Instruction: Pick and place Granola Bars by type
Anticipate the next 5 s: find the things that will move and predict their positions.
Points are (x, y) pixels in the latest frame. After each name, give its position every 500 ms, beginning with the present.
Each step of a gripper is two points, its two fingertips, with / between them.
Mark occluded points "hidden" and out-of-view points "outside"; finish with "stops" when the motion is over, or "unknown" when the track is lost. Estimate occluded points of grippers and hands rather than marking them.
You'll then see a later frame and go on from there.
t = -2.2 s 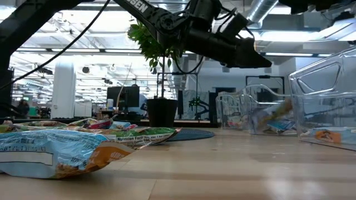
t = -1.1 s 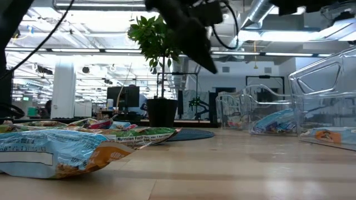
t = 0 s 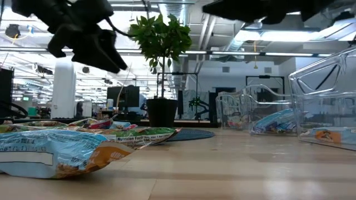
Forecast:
green and orange granola bar: (137, 136) (137, 136) (137, 136) (136, 136) (134, 136) (131, 136) (127, 126) (132, 99) (179, 57) (241, 55) (281, 37)
robot's left gripper: (126, 68)/(119, 72) (117, 62)/(110, 65) (117, 62)/(111, 65) (117, 61)/(112, 65) (117, 61)/(112, 65) stops
robot's right gripper: (206, 9)/(202, 9) (181, 43)/(172, 46) (164, 86)/(147, 88) (144, 110)/(128, 113) (149, 129)/(134, 130) (147, 139)/(133, 139) (144, 139)/(139, 139) (148, 109)/(142, 110) (200, 60)/(193, 64) (262, 56)/(254, 61) (295, 35)/(287, 39)

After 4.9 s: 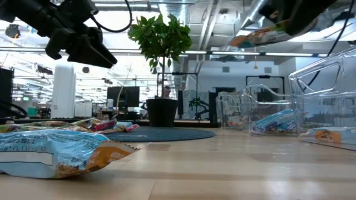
green and orange granola bar: (273, 35) (316, 47) (341, 70) (338, 110) (337, 133) stops
robot's left gripper: (117, 63)/(112, 67) (120, 64)/(117, 69) (124, 66)/(122, 70) (127, 66)/(125, 69) (128, 66)/(125, 69) (125, 77)/(119, 80) (126, 97)/(118, 102) (121, 105)/(110, 110) (119, 107)/(107, 111) (120, 115)/(108, 120) (114, 123)/(102, 129)
robot's right gripper: (288, 36)/(280, 40) (355, 50)/(344, 54) outside outside outside/(344, 69) (319, 22)/(307, 20) (316, 3)/outside (316, 4)/(309, 0) stops

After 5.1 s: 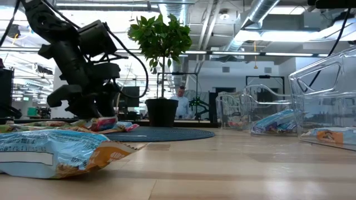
light blue and pink granola bar: (119, 127) (118, 126) (125, 119) (145, 91) (172, 66) (214, 70) (246, 70) (242, 75) (239, 88) (237, 106) (236, 121)
robot's left gripper: (114, 125)/(102, 130) (111, 128)/(104, 132) (116, 124)/(112, 126) (145, 99)/(143, 99) (169, 66)/(169, 67) (218, 74)/(219, 75) (250, 72)/(253, 73) (244, 75)/(247, 76) (240, 78)/(244, 78) (239, 77)/(245, 78) (243, 69)/(248, 69)
robot's right gripper: (318, 5)/(310, 2) (318, 5)/(310, 2) (318, 5)/(310, 2) (318, 5)/(310, 2) (314, 8)/(307, 4) (298, 17)/(294, 12) (325, 2)/outside (326, 1)/outside (327, 2)/outside stops

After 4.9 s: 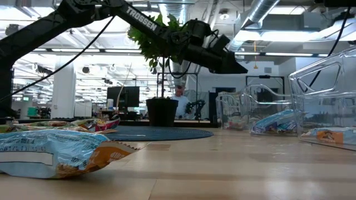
robot's left gripper: (243, 71)/(248, 71) (227, 69)/(227, 67) (173, 78)/(166, 69) (151, 81)/(143, 69) (138, 67)/(128, 58) (124, 67)/(113, 63) (111, 82)/(97, 82) (107, 87)/(98, 92) (82, 98)/(67, 100) (47, 116)/(26, 116) (44, 131)/(25, 132)
robot's right gripper: (328, 3)/outside (329, 5)/(318, 1) (324, 7)/(315, 3) (306, 21)/(300, 16) (306, 24)/(300, 18) (282, 22)/(277, 18) outside (180, 28)/(165, 33) (125, 54)/(118, 58) (135, 62)/(126, 66) (140, 69)/(130, 72)

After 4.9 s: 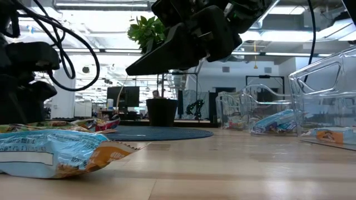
green and orange granola bar: (46, 126) (58, 121) (80, 123) (105, 126) (130, 129) (136, 129) (135, 129) (133, 128) (132, 128) (131, 127) (133, 122)
robot's left gripper: (43, 130)/(24, 131) (44, 130)/(34, 131) (91, 108)/(84, 109) (126, 126)/(119, 127) (133, 115)/(126, 117) (128, 115)/(122, 117) (119, 103)/(113, 105) (117, 104)/(110, 107) (114, 108)/(107, 111) stops
robot's right gripper: (138, 67)/(129, 70) (144, 74)/(133, 77) (150, 82)/(139, 85) (156, 93)/(146, 94) (148, 104)/(140, 104) (140, 113)/(138, 114) (139, 116)/(136, 117) (137, 123)/(134, 124) (139, 129)/(138, 127) (142, 132)/(143, 128) (143, 126)/(143, 124)

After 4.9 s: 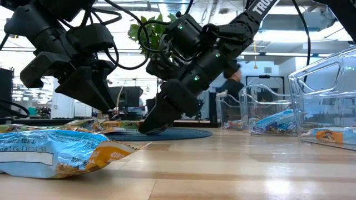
green and orange granola bar: (130, 127) (144, 102) (187, 71) (261, 49) (314, 48) (337, 77) (344, 111) (345, 119) stops
robot's left gripper: (114, 108)/(107, 111) (110, 111)/(103, 114) (107, 112)/(100, 115) (114, 108)/(108, 113) (128, 105)/(122, 110) (133, 105)/(128, 109) (133, 105)/(127, 109) (128, 107)/(123, 112) (109, 117)/(102, 119) (103, 121)/(96, 123) (102, 122)/(93, 125)
robot's right gripper: (141, 130)/(142, 128) (155, 95)/(154, 95) (201, 61)/(197, 64) (272, 35)/(266, 39) outside/(355, 26) outside outside outside/(347, 41) outside/(338, 25) (350, 18)/(332, 19) (351, 17)/(333, 18)

